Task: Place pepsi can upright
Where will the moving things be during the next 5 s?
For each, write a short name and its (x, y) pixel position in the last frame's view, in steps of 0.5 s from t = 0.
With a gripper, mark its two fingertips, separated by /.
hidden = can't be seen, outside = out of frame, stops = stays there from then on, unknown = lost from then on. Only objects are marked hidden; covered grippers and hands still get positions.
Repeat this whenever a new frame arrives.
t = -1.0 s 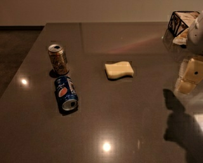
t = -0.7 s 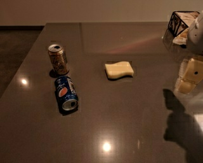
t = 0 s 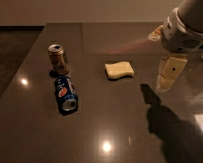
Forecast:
blue pepsi can: (66, 93) (66, 93) (66, 93) (66, 93) (66, 93) (66, 93) (66, 93) (63, 93) (62, 94) (66, 84) (73, 76)
robot gripper: (148, 39)/(160, 91) (118, 40)/(144, 89) (93, 48)/(130, 89) (70, 59)/(118, 91) (50, 75)/(106, 97) (35, 86)/(95, 99) (32, 90)/(90, 98) (45, 97)/(80, 100) (50, 98)/(74, 100) (55, 83)/(76, 92) (64, 71)/(78, 84)

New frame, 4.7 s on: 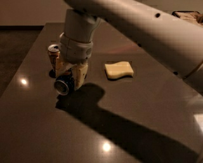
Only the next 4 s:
blue pepsi can: (67, 81) (76, 73) (85, 66) (93, 68) (99, 72) (103, 74) (106, 74) (109, 74) (112, 76)
robot gripper: (57, 77)/(76, 89) (68, 67)/(79, 82) (79, 57)/(81, 74) (91, 59)/(87, 74) (98, 62)/(92, 77) (102, 65)/(97, 78) (107, 66)/(101, 78) (111, 64)/(103, 79) (115, 59)/(103, 85)

